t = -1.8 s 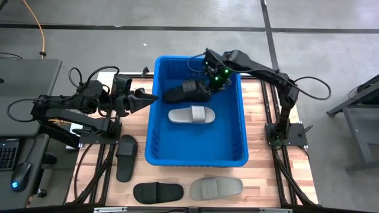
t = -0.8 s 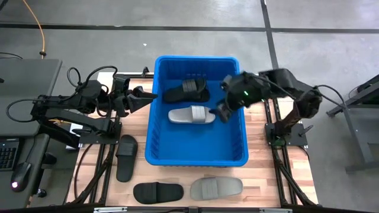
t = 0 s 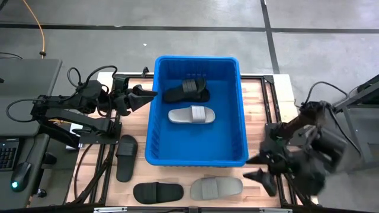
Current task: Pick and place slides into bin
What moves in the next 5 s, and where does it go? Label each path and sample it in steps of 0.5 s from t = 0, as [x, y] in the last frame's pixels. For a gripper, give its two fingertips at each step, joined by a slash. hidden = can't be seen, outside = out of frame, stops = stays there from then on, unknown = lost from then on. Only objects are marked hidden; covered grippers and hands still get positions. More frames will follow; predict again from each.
light grey slide sandal: [216, 188] [216, 188] [216, 188] [216, 188] [211, 189] [206, 190] [206, 190] [210, 193] [214, 195] [220, 198] [232, 199]
robot's left gripper: [157, 93]/[154, 97] [159, 102]/[155, 105] [159, 103]/[155, 107] [159, 103]/[155, 107] [159, 102]/[155, 106] [159, 102]/[155, 106] [159, 102]/[155, 106] [159, 102]/[155, 106] [159, 103]/[156, 107] [159, 103]/[156, 107] [159, 106]/[155, 110]
robot's right gripper: [243, 175]/[245, 163] [238, 193]/[242, 186] [228, 198]/[232, 196] [223, 190]/[229, 189] [216, 197]/[220, 197] [209, 192]/[213, 191] [206, 194]/[212, 191] [199, 198]/[204, 195] [202, 197]/[202, 197] [213, 206]/[213, 206] [223, 206]/[223, 206]

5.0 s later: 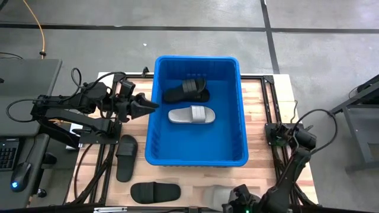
light grey slide sandal: [232, 199] [229, 196] [210, 186] [184, 180] [179, 175] [173, 170] [169, 169] [167, 169] [168, 167] [169, 165] [163, 144]
robot's left gripper: [159, 106]/[155, 110] [158, 114]/[153, 117] [163, 125]/[159, 125] [169, 130]/[166, 128] [176, 134]/[174, 132] [181, 145]/[180, 142] [183, 146]/[182, 144] [181, 153]/[180, 151] [181, 154]/[180, 153] [180, 153]/[179, 153] [171, 119]/[171, 119]
robot's right gripper: [223, 206]/[223, 206] [221, 206]/[221, 206] [207, 198]/[207, 198] [189, 188]/[189, 188] [181, 175]/[181, 175] [179, 170]/[179, 170] [176, 177]/[176, 177] [173, 173]/[173, 173] [171, 171]/[171, 171] [175, 176]/[175, 174] [193, 160]/[195, 154]

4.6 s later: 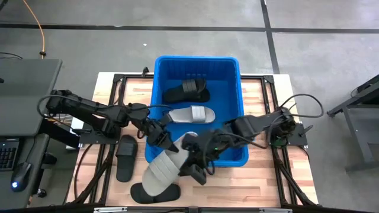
light grey slide sandal: [169, 164] [161, 139] [154, 114] [146, 89] [145, 80] [148, 77] [152, 81] [157, 84] [161, 85] [171, 99] [191, 109]
robot's left gripper: [179, 150]/[178, 150] [168, 110]/[167, 110] [145, 86]/[145, 86] [139, 78]/[139, 78] [145, 69]/[144, 69] [137, 68]/[137, 68] [144, 72]/[143, 72] [150, 75]/[150, 75] [156, 74]/[155, 74] [150, 83]/[150, 84] [142, 92]/[141, 95]
robot's right gripper: [180, 177]/[180, 174] [193, 157]/[195, 151] [182, 159]/[185, 155] [178, 131]/[178, 129] [174, 112]/[174, 111] [172, 114]/[174, 112] [169, 115]/[171, 112] [167, 112]/[169, 110] [168, 109]/[169, 108] [173, 123]/[173, 123] [215, 122]/[215, 122]

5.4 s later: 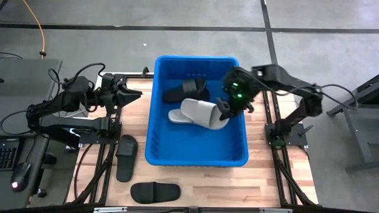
light grey slide sandal: [205, 114] [194, 115] [191, 111] stops
robot's left gripper: [143, 93]/[141, 96] [143, 98]/[143, 100] [143, 99]/[142, 101] [145, 100]/[144, 102] [146, 101]/[146, 103] stops
robot's right gripper: [221, 120]/[221, 120] [208, 117]/[208, 117] [203, 111]/[203, 111] [201, 111]/[201, 111] [200, 109]/[200, 109] [202, 110]/[202, 110] [207, 108]/[208, 108] [206, 108]/[211, 107] [206, 118]/[214, 115] [205, 119]/[213, 117] [204, 113]/[213, 112]

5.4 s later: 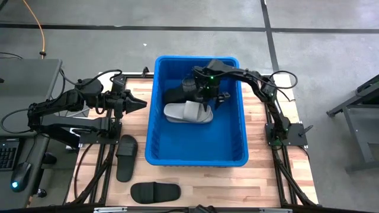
robot's left gripper: [147, 103]/[146, 105] [152, 106]/[151, 108] [151, 105]/[150, 108] [151, 106]/[150, 108] [151, 106]/[150, 108] [151, 104]/[151, 105] [149, 115]/[148, 117] [129, 122]/[124, 123] [134, 122]/[128, 123] [142, 129]/[137, 131] [141, 128]/[136, 131]
robot's right gripper: [206, 111]/[214, 111] [202, 111]/[211, 112] [192, 96]/[200, 98] [208, 104]/[215, 103] [207, 137]/[215, 133] [213, 174]/[220, 166] [197, 191]/[204, 183] [192, 188]/[199, 182] [215, 162]/[219, 148] [238, 132]/[243, 124] [211, 147]/[216, 141]

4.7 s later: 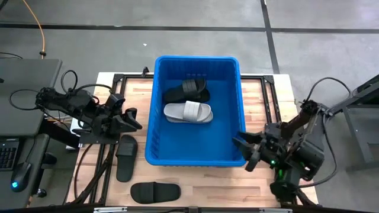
robot's left gripper: [141, 128]/[136, 130] [139, 130]/[133, 132] [137, 133]/[131, 135] [155, 162]/[149, 165] [150, 187]/[146, 191] [145, 196]/[144, 200] [145, 202]/[147, 203] [135, 194]/[139, 195] [138, 192]/[142, 193] [146, 195]/[149, 195] [153, 192]/[153, 192]
robot's right gripper: [232, 137]/[237, 131] [192, 153]/[194, 142] [234, 139]/[228, 132] [266, 142]/[254, 136] [271, 147]/[258, 142] [262, 136]/[251, 130] [264, 140]/[253, 134] [264, 141]/[253, 134] [262, 138]/[251, 132] [260, 136]/[250, 129] [255, 127]/[247, 122]

